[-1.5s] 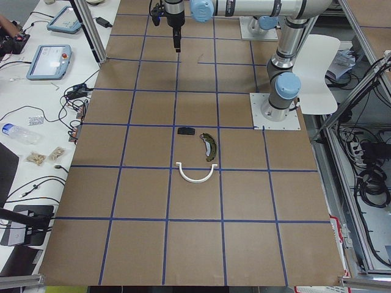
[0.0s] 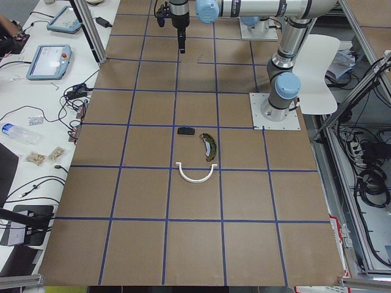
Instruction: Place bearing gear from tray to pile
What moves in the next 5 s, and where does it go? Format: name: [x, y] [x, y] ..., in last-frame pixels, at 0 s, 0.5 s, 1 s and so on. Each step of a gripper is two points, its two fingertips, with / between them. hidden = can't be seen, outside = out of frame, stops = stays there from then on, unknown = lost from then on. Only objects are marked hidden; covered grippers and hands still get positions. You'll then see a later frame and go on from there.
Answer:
robot's right gripper: outside outside outside outside outside outside outside outside [172, 26]/[171, 24] [186, 60]/[186, 58] [188, 69]/[188, 65]

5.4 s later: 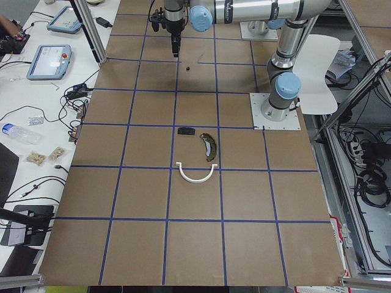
small black bearing gear: [188, 68] [188, 68] [188, 68] [188, 68] [188, 68] [187, 68] [186, 68] [184, 67] [182, 68] [172, 84] [172, 108]
robot's left gripper: [176, 57]/[176, 45] [175, 56]/[176, 44] [179, 60]/[181, 49] [183, 68]/[186, 58] [186, 71]/[188, 62] [187, 72]/[189, 64] [188, 72]/[189, 66] [188, 71]/[188, 68] [182, 68]/[183, 65] [169, 77]/[169, 73] [172, 110]/[172, 106]
robot's right gripper: [179, 51]/[179, 44] [171, 15]/[169, 7] outside outside outside outside outside outside outside outside outside

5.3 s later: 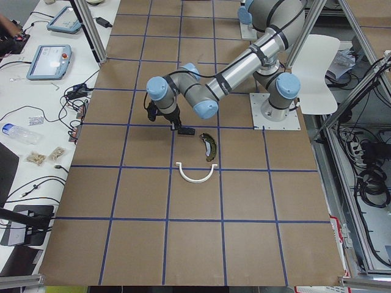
small black bearing gear: [177, 129] [181, 136] [185, 143] [186, 143] stops
small black bearing gear: hidden hidden [175, 15] hidden hidden hidden hidden [188, 73] stops
robot's left gripper: [180, 128]/[180, 124] [185, 140]/[185, 136] [187, 141]/[187, 137] [189, 144]/[189, 140] [186, 143]/[186, 133] [175, 119]/[176, 105] [172, 90]/[174, 77] [177, 70]/[179, 59] [184, 70]/[186, 59] [187, 74]/[188, 64] [188, 75]/[189, 68]
robot's right gripper: outside [179, 1]/outside [175, 19]/[175, 18] [182, 44]/[181, 42] [189, 65]/[189, 63] [186, 66]/[187, 62] [177, 29]/[177, 22] outside outside stops

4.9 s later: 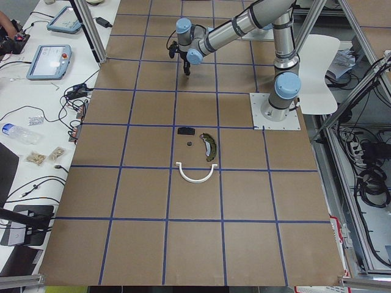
small black bearing gear: [188, 73] [188, 73] [188, 73] [181, 82] [174, 91] [172, 107] [177, 136] [182, 148] [186, 152] [188, 151] [190, 150]
robot's left gripper: [188, 75]/[189, 68] [188, 76]/[189, 69] [189, 75]/[189, 71] [186, 73]/[186, 71] [175, 81]/[175, 78] [172, 114]/[172, 111] [181, 140]/[181, 136] [187, 147]/[186, 143] [190, 150]/[189, 146] [190, 150]/[190, 145] [188, 153]/[187, 141]

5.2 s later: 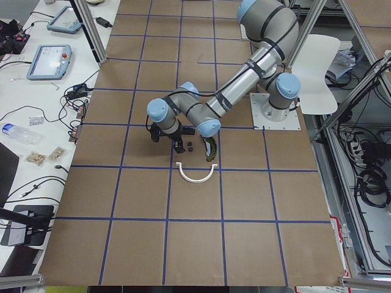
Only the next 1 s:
robot's left gripper: [184, 150]/[183, 135] [165, 106]/[167, 91] [167, 67]/[170, 54]

